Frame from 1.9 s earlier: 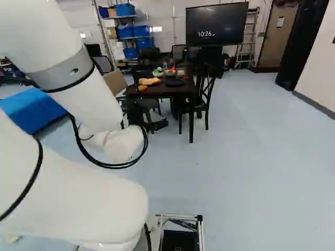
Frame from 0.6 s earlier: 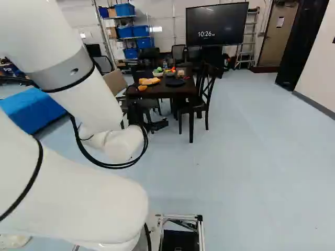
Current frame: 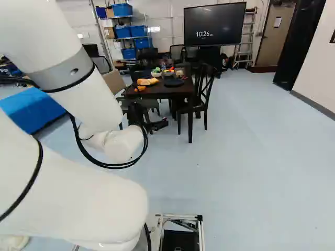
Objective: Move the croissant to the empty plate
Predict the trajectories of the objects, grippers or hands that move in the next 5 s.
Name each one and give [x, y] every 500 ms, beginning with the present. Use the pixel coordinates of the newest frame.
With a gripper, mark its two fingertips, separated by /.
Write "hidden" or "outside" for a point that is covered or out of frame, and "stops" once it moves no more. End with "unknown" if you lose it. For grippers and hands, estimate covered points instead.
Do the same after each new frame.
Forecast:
golden croissant: [140, 89] [139, 90] [149, 92] [158, 94] [160, 97] [160, 100] [157, 106] [154, 111] [144, 118] [140, 124] [140, 124]

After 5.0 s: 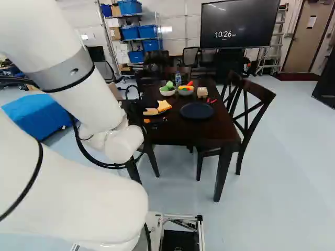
black gripper with orange fingertips: [146, 115]/[167, 121] [145, 111]/[166, 118] [144, 108]/[165, 115] [143, 107]/[164, 114] [141, 106]/[161, 114] [137, 106]/[158, 114] [132, 105]/[153, 114] [127, 104]/[148, 114] [121, 103]/[142, 113] [116, 101]/[138, 111] [116, 98]/[139, 108]

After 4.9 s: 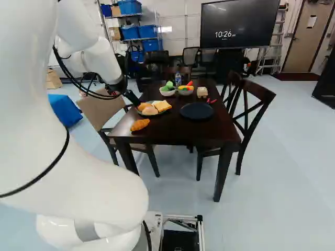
black gripper with orange fingertips: [116, 98]/[139, 108] [117, 97]/[140, 108] [120, 97]/[142, 107] [122, 104]/[144, 111] [124, 112]/[145, 116] [126, 116]/[146, 120] [127, 118]/[147, 122] [129, 121]/[147, 125] [130, 122]/[147, 126] [131, 123]/[146, 126] [132, 123]/[145, 126]

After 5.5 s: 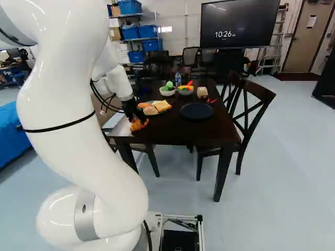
golden croissant: [139, 124] [143, 120] [146, 115] [150, 110] [160, 104] [170, 100] [177, 98] [184, 99] [187, 101] [189, 103] [191, 106]
black gripper with orange fingertips: [134, 124]/[144, 125] [137, 119]/[147, 121] [140, 113]/[150, 116] [146, 107]/[156, 110] [155, 100]/[166, 104] [165, 97]/[175, 100] [173, 96]/[183, 99] [180, 96]/[189, 99] [182, 98]/[192, 101] [184, 100]/[194, 103] [186, 102]/[196, 105]

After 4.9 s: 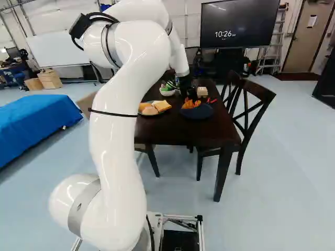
black gripper with orange fingertips: [186, 102]/[196, 105] [185, 104]/[196, 107] [183, 105]/[196, 109] [183, 103]/[197, 108] [182, 100]/[196, 106] [180, 97]/[194, 103] [177, 92]/[191, 99] [176, 90]/[189, 98] [175, 89]/[189, 96] [174, 87]/[188, 95] [172, 88]/[187, 96]

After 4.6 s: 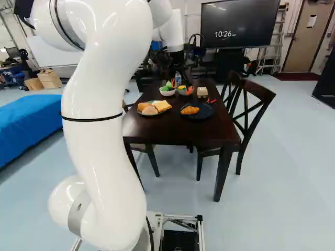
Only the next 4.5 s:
black gripper with orange fingertips: [174, 87]/[188, 95] [171, 89]/[186, 97] [169, 90]/[185, 99] [164, 95]/[181, 103] [159, 99]/[177, 107] [154, 102]/[174, 109] [151, 105]/[171, 111] [149, 109]/[170, 115] [147, 112]/[168, 118] [146, 114]/[167, 120]

